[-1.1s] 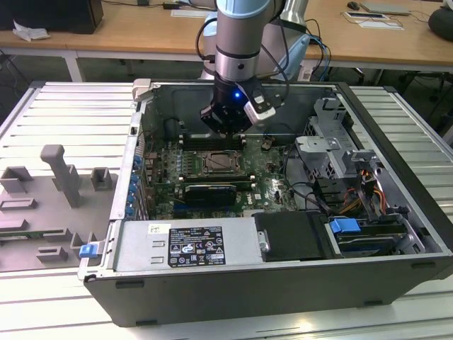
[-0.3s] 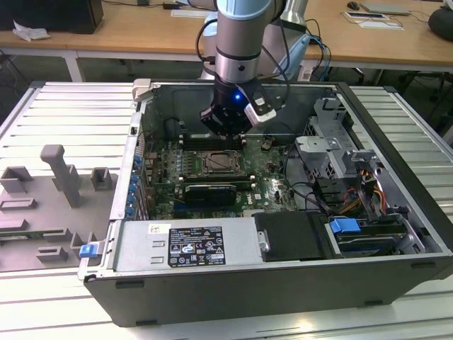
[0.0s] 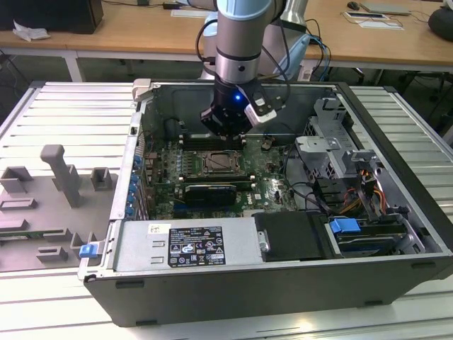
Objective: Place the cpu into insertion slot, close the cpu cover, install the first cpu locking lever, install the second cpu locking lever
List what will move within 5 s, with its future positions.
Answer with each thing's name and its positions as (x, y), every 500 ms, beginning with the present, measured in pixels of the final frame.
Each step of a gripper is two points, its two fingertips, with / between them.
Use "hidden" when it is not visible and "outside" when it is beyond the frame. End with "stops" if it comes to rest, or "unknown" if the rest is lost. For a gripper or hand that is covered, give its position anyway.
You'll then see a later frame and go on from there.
gripper: (228, 147)/(228, 147) (229, 148)/(228, 148) (229, 150)/(228, 150) (229, 148)/(229, 148) (230, 151)/(230, 151) (231, 150)/(230, 150) (231, 154)/(231, 154) (232, 158)/(232, 158) (232, 161)/(232, 161) (232, 163)/(232, 163) (231, 166)/(230, 166)

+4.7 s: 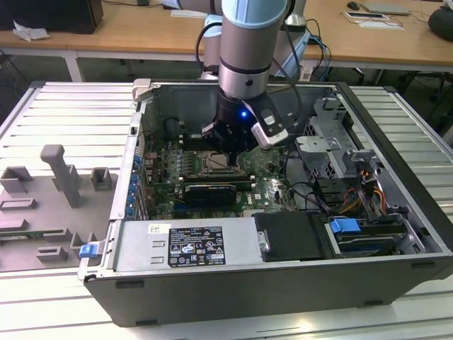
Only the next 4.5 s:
metal cpu locking lever: (219, 164) (219, 165) (218, 167) (217, 170) (217, 172) stops
gripper: (232, 164)/(232, 164) (229, 166)/(228, 166) (219, 167)/(219, 167) (214, 171)/(214, 171) (211, 173)/(210, 173) (207, 173)/(206, 173) (205, 174)/(205, 174) stops

